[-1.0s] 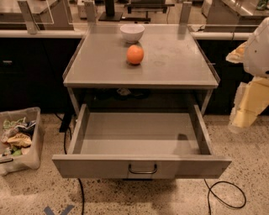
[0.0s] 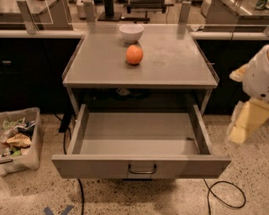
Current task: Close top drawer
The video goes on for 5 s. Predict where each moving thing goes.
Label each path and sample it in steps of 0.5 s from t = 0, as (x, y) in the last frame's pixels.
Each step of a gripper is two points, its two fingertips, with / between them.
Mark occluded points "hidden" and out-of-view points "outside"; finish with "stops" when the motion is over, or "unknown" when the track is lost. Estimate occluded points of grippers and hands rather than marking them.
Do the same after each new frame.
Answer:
robot gripper: (231, 144)/(230, 76) (220, 145)/(220, 106) (215, 134)/(216, 125) (212, 139)/(211, 134) (203, 162)/(202, 156) (200, 170)/(199, 165) (198, 173)/(198, 168) (191, 183)/(190, 178) (189, 187)/(187, 182) (177, 180)/(176, 176) (167, 174)/(166, 170)

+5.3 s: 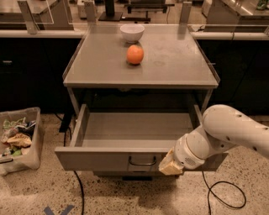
grey top drawer: (140, 133) (140, 132) (140, 130) (140, 126) (140, 123) (140, 123) (140, 113) (140, 113) (139, 107) (139, 106) (139, 105)
robot gripper: (160, 170)/(159, 166) (159, 168)/(159, 164) (156, 162)/(155, 158) (155, 155)/(154, 151) (153, 148)/(153, 144) (153, 147)/(153, 144) (151, 132)/(151, 129) (152, 132)/(151, 129) (153, 125)/(152, 122) (152, 123)/(152, 120) (152, 121)/(152, 118)

